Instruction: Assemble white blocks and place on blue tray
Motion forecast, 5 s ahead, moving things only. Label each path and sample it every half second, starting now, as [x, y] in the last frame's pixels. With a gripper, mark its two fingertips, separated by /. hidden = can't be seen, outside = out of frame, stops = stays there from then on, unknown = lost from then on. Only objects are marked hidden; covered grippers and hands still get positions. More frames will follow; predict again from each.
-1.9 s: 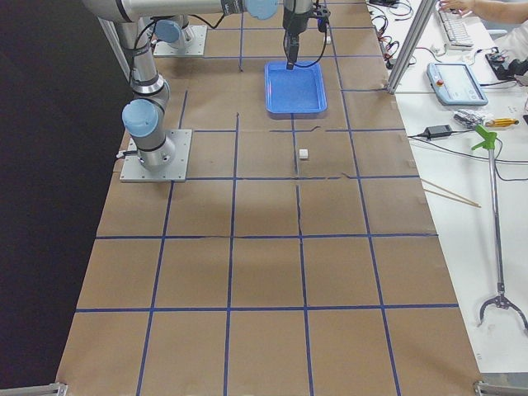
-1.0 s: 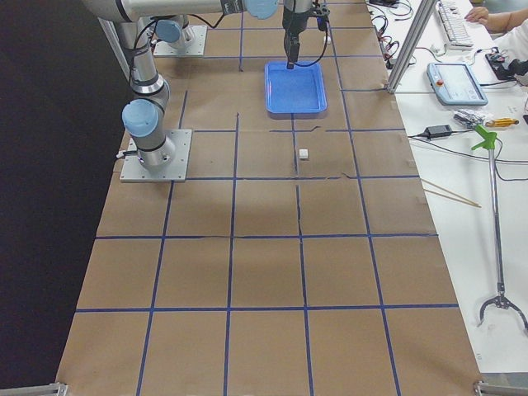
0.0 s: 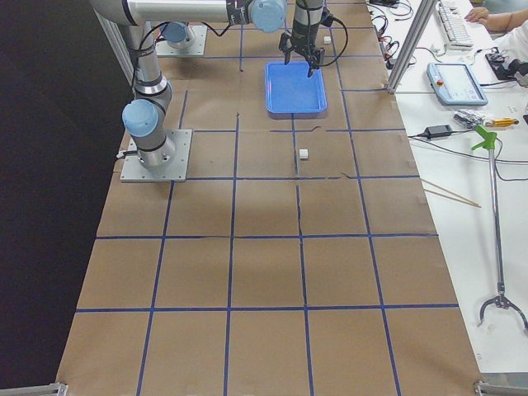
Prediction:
white block: [328, 40] [328, 40] [328, 40] [328, 40] [326, 39] [323, 38] [320, 41] [310, 56] [300, 72] [293, 80] [291, 83]
robot's left gripper: [302, 17]/[303, 27] [307, 25]/[308, 35] [319, 28]/[320, 38] [326, 34]/[325, 43] [326, 38]/[326, 42] [326, 34]/[325, 37] [320, 38]/[316, 42] [311, 57]/[304, 59] [301, 73]/[294, 74] [295, 80]/[288, 81] [293, 83]/[286, 83]
robot's right gripper: [288, 66]/[309, 77] [300, 98]/[326, 100] [310, 113]/[335, 113] [310, 134]/[334, 134] [301, 144]/[323, 143] [294, 148]/[315, 147] [292, 150]/[313, 149] [291, 153]/[312, 152] [298, 153]/[309, 153] [302, 153]/[311, 152] [305, 141]/[313, 141]

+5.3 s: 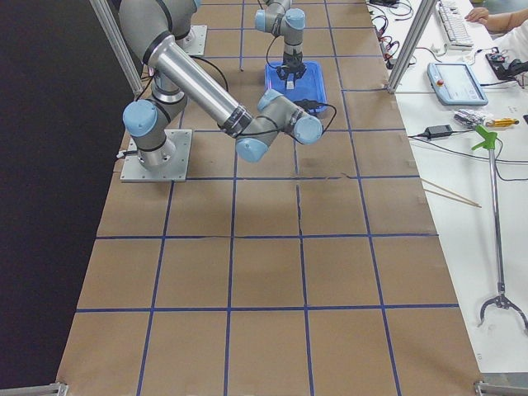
robot's left gripper: [293, 84]/[286, 84] [297, 80]/[281, 80] [299, 53]/[279, 54] [292, 14]/[272, 15] outside/[265, 1] outside outside outside stops
robot's right gripper: [297, 128]/[306, 128] [290, 109]/[299, 109] [292, 102]/[300, 102] [291, 94]/[299, 94] [290, 88]/[298, 88] [289, 89]/[296, 90] [288, 89]/[295, 90] [286, 89]/[293, 89] stops

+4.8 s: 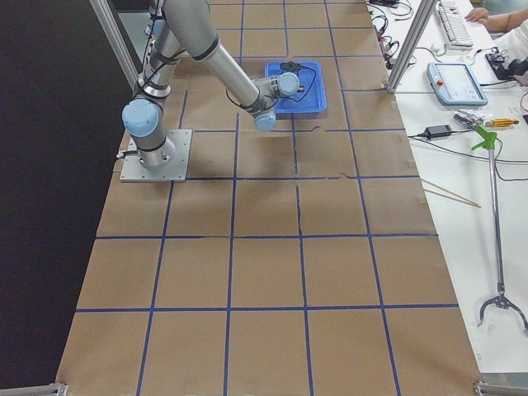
robot's right gripper: [284, 88]/[291, 89] [284, 88]/[291, 89] [285, 88]/[292, 88] [285, 88]/[292, 88] [284, 88]/[293, 89] [283, 86]/[297, 88] [291, 81]/[309, 87] [293, 77]/[307, 90] [293, 75]/[302, 91] [290, 62]/[293, 79] [284, 51]/[284, 68]

